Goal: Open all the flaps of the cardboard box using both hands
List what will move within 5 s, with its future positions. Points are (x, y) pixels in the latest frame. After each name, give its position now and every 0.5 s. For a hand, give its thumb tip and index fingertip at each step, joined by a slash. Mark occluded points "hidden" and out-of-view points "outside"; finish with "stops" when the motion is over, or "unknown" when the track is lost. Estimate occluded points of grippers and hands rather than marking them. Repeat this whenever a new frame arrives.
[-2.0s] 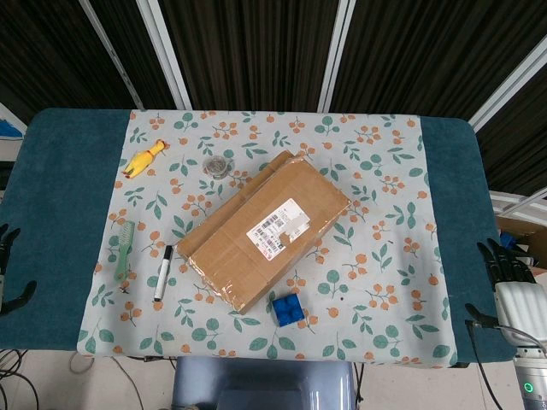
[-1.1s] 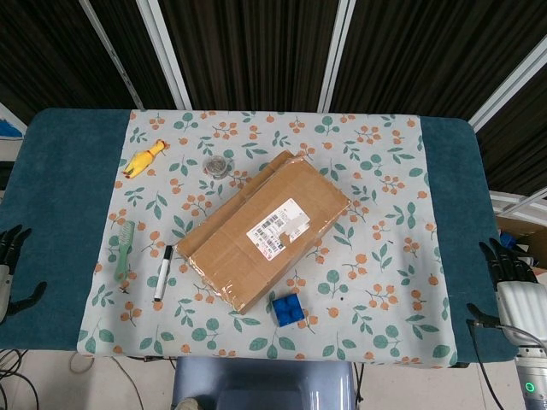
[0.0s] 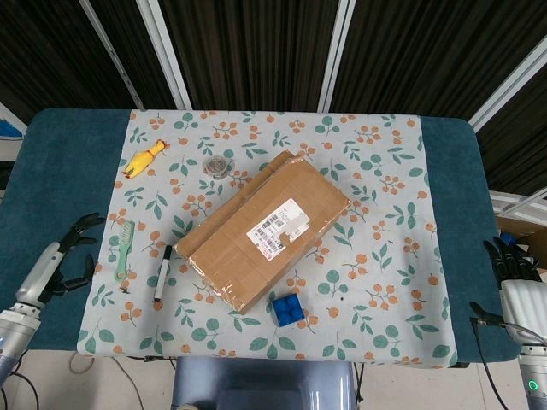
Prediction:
cardboard box: (263, 231) (263, 231) (263, 231) (263, 231) (263, 231) (264, 231) (266, 231) (268, 232) (270, 233) (273, 237) (279, 247)
left robot hand: (90, 256)/(103, 220) (133, 240)/(167, 214) (162, 230)/(194, 203) (182, 234)/(210, 209) (193, 238)/(222, 216) (203, 238)/(234, 214) (212, 238)/(247, 216) (230, 243)/(264, 226) (249, 252)/(286, 232) (281, 268)/(319, 257) (290, 269)/(327, 258)
right robot hand: (472, 303)/(485, 242) (468, 304)/(480, 243) (467, 305)/(478, 243) (467, 305)/(477, 243) (468, 305)/(478, 243) (467, 304)/(477, 243) (462, 306)/(472, 244) stops

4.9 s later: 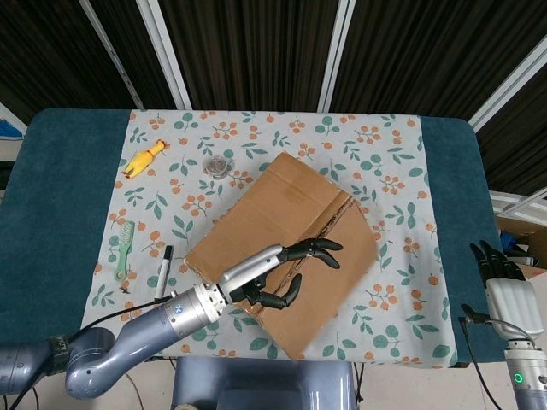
left robot hand: (299, 276)/(338, 266) (253, 239)/(283, 223) (179, 224)/(201, 202) (75, 246)/(88, 220) (37, 269)/(48, 240) (40, 271)/(51, 241) (37, 270)/(48, 240) stops
right robot hand: (462, 306)/(471, 245) (463, 306)/(471, 245) (460, 307)/(468, 246) (447, 299)/(453, 238) (411, 262)/(409, 199) (370, 252)/(359, 190) (347, 251)/(332, 191) (332, 247)/(317, 187) (324, 246)/(310, 185) (319, 243)/(306, 182) (314, 242)/(302, 180)

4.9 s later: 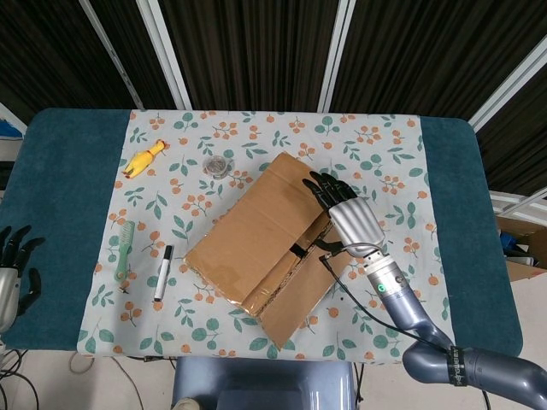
cardboard box: (275, 244) (275, 244) (275, 244) (275, 244) (275, 244) (275, 244) (275, 243) (275, 242) (274, 241) (270, 238) (266, 234)
left robot hand: (33, 270)/(44, 239) (33, 270)/(44, 240) (31, 269)/(42, 239) (29, 268)/(39, 238) (25, 267)/(35, 236) (22, 266)/(32, 235) (18, 265)/(27, 234) (12, 264)/(21, 233) (5, 263)/(13, 230) stops
right robot hand: (315, 242)/(303, 180) (310, 241)/(298, 181) (301, 240)/(288, 180) (296, 239)/(282, 175) (293, 231)/(281, 163) (289, 221)/(280, 149) (275, 211)/(269, 138) (258, 201)/(255, 127) (238, 195)/(232, 121) (217, 196)/(208, 122) (199, 201)/(187, 126)

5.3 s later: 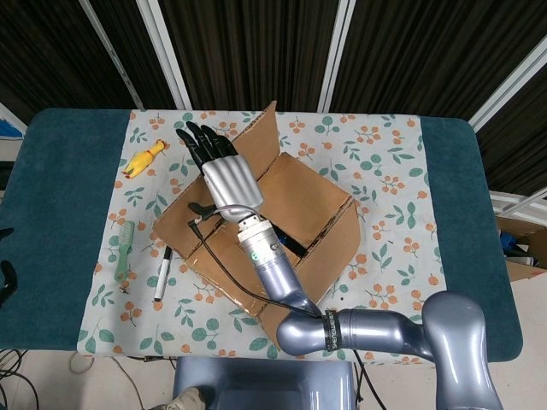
cardboard box: (264, 232) (256, 228) (271, 242) stops
left robot hand: (5, 262)/(13, 231) (4, 261)/(11, 230) (9, 263)/(18, 231) (28, 266)/(39, 235) (36, 267)/(47, 237) (62, 259)/(76, 231) (116, 242)/(136, 219) (173, 222)/(197, 208) (215, 206)/(238, 204) (239, 208)/(258, 212) (248, 219)/(267, 227)
right robot hand: (190, 205)/(177, 130) (173, 219)/(158, 146) (196, 216)/(181, 145) (276, 202)/(269, 133) (361, 229)/(358, 164) (431, 267)/(438, 205) (463, 287)/(477, 228) (471, 291)/(489, 234) (481, 288)/(501, 231) (495, 286)/(519, 229) (500, 285)/(527, 229)

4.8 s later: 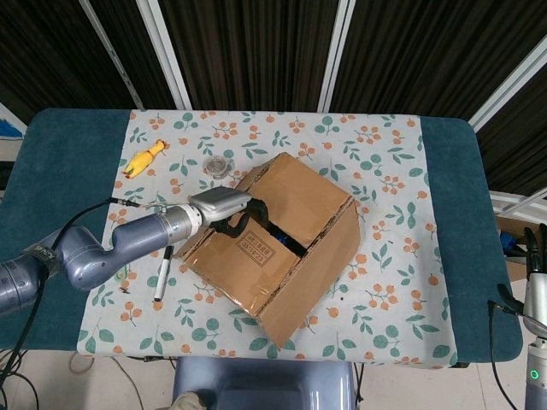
left robot hand: (247, 216)/(266, 225) (250, 225)/(269, 231) (254, 230)/(272, 236) (256, 231)/(274, 237) (256, 237)/(272, 241) (254, 238)/(270, 240) (250, 238)/(266, 234) (252, 235)/(268, 231) (252, 228)/(266, 225) (252, 222)/(269, 219) (250, 221)/(268, 219)

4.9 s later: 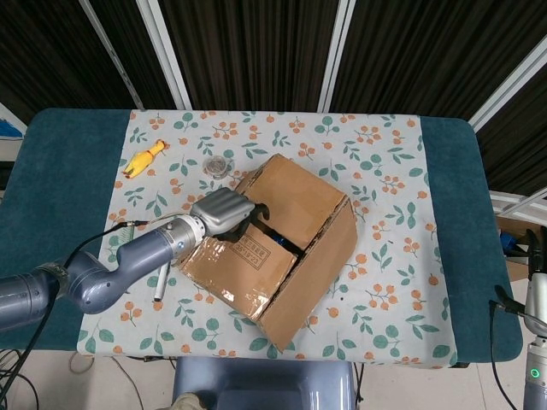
cardboard box: (270, 245) (269, 247) (269, 247) (269, 247) (269, 247) (269, 248) (262, 255) (264, 258) stops
left robot hand: (250, 221)/(267, 219) (251, 220)/(272, 221) (248, 227)/(270, 231) (244, 235)/(268, 241) (237, 251)/(261, 261) (215, 277)/(246, 286) (194, 297)/(229, 306) (182, 309)/(211, 318) (187, 254)/(214, 249) (138, 225)/(162, 202) (84, 255)/(103, 228)
right robot hand: (497, 287)/(527, 231) (496, 286)/(526, 230) (496, 286)/(527, 229) (497, 286)/(528, 229) (498, 285)/(531, 229) (500, 285)/(534, 229) (500, 284)/(534, 229) (500, 284)/(533, 229) (495, 286)/(525, 230) (472, 267)/(491, 207) (409, 237)/(409, 173)

